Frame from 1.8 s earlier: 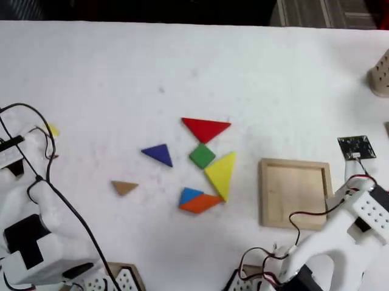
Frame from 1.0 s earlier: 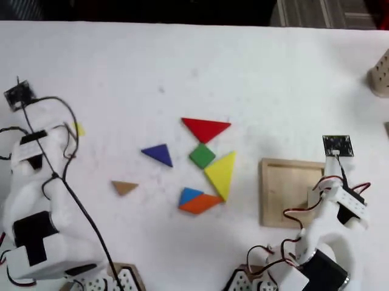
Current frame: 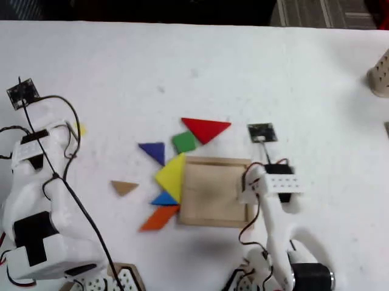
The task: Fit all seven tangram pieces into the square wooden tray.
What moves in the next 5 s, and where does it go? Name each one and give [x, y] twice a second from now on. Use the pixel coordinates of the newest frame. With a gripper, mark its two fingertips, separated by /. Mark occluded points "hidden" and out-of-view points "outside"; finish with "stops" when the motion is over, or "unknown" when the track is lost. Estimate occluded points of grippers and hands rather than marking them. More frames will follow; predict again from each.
square wooden tray: [216, 192] [224, 192] [232, 193] stops
purple triangle: [155, 152] [154, 152] [153, 152] [153, 152] [153, 152] [149, 153] [150, 155] [150, 155] [145, 158] [142, 163] [139, 167]
left gripper: [83, 130]/[74, 134] [117, 138]/[107, 142] [151, 145]/[141, 149] [167, 138]/[156, 143] [163, 141]/[150, 143] [162, 142]/[149, 143] [167, 146]/[153, 146] [168, 145]/[153, 145] [158, 147]/[146, 145] [157, 155]/[143, 151] [156, 161]/[140, 155]
right gripper: [244, 195]/[255, 195] [250, 193]/[262, 193] [257, 191]/[269, 192] stops

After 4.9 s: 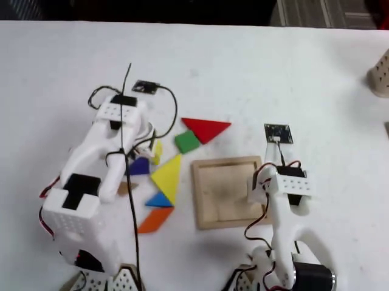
purple triangle: [139, 167] [138, 167] [137, 167] [137, 165] hidden hidden hidden [186, 177] hidden [215, 190] [216, 189]
left gripper: [157, 161]/[141, 155] [153, 164]/[136, 156] [149, 168]/[132, 158] [146, 176]/[130, 161] [146, 175]/[132, 162] [150, 174]/[138, 163] [172, 175]/[159, 165] [194, 176]/[181, 167] [222, 181]/[209, 172] [233, 191]/[213, 176] [211, 174]/[196, 165]

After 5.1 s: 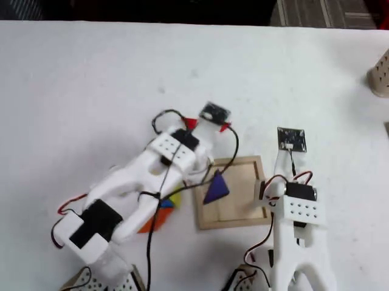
square wooden tray: [232, 193] [234, 193] [235, 193] [235, 193] [235, 194] [235, 194] [237, 191] [239, 189] stops
purple triangle: [216, 189] hidden hidden [225, 182] [231, 180] [236, 179] [249, 172] [257, 168] stops
left gripper: [205, 170]/[192, 162] [215, 186]/[204, 179] [222, 200]/[215, 193] [224, 196]/[217, 189] [228, 193]/[221, 186] [232, 189]/[225, 182] [243, 182]/[236, 175] [246, 174]/[239, 168] [198, 172]/[190, 167] [133, 172]/[124, 170] [107, 171]/[97, 171]
right gripper: [259, 198]/[271, 199] [261, 198]/[272, 199] [262, 198]/[274, 199] [276, 200]/[287, 203] [309, 207]/[318, 212] [342, 214]/[349, 221] [356, 218]/[363, 226] [357, 219]/[363, 227] [326, 214]/[335, 220] [277, 208]/[290, 209] [259, 206]/[273, 205]

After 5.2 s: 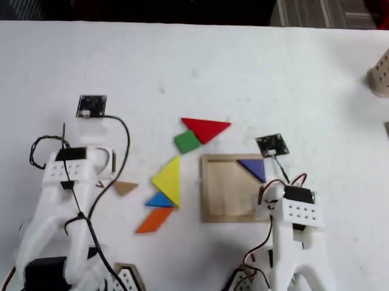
square wooden tray: [238, 188] [238, 188] [226, 188] [215, 187] stops
purple triangle: [255, 168] [255, 168] [244, 168] [235, 168] stops
left gripper: [107, 171]/[97, 170] [107, 171]/[97, 170] [108, 170]/[98, 170] [108, 170]/[98, 170] [114, 171]/[104, 170] [142, 173]/[124, 174] [154, 179]/[129, 182] [150, 205]/[127, 201] [155, 222]/[136, 212] [162, 233]/[144, 219] [162, 225]/[145, 214]
right gripper: [260, 206]/[274, 206] [260, 199]/[272, 199] [250, 195]/[262, 195] [243, 196]/[255, 195] [252, 201]/[264, 201] [264, 207]/[274, 208] stops

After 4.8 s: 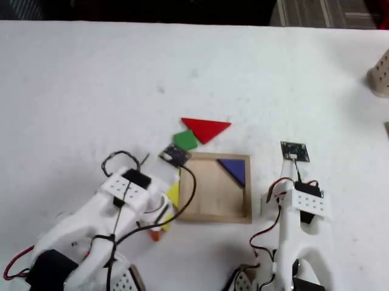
orange parallelogram: [153, 221] [146, 217] [150, 205] hidden hidden [213, 195] [213, 195] [213, 195] [208, 195] [210, 192] [216, 185]
left gripper: [164, 228]/[145, 216] [159, 221]/[145, 212] [162, 209]/[148, 200] [187, 204]/[175, 195] [213, 199]/[201, 189] [215, 203]/[200, 189] [204, 202]/[197, 192] [202, 203]/[194, 194] [207, 218]/[201, 210] [208, 209]/[201, 201] [204, 194]/[196, 187]

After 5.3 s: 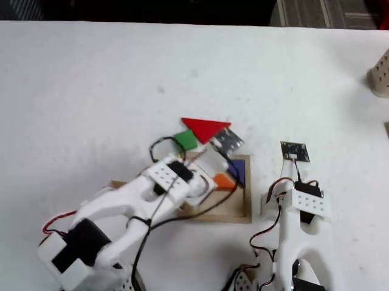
orange parallelogram: [215, 181] [213, 175] [211, 169] [209, 162] stops
left gripper: [201, 190]/[193, 183] [203, 185]/[195, 179] [204, 180]/[196, 174] [206, 176]/[198, 170] [167, 166]/[157, 162] [127, 156]/[117, 154] [114, 156]/[105, 156] [110, 149]/[99, 150] [119, 148]/[106, 149] [132, 149]/[115, 150] [145, 150]/[125, 152]

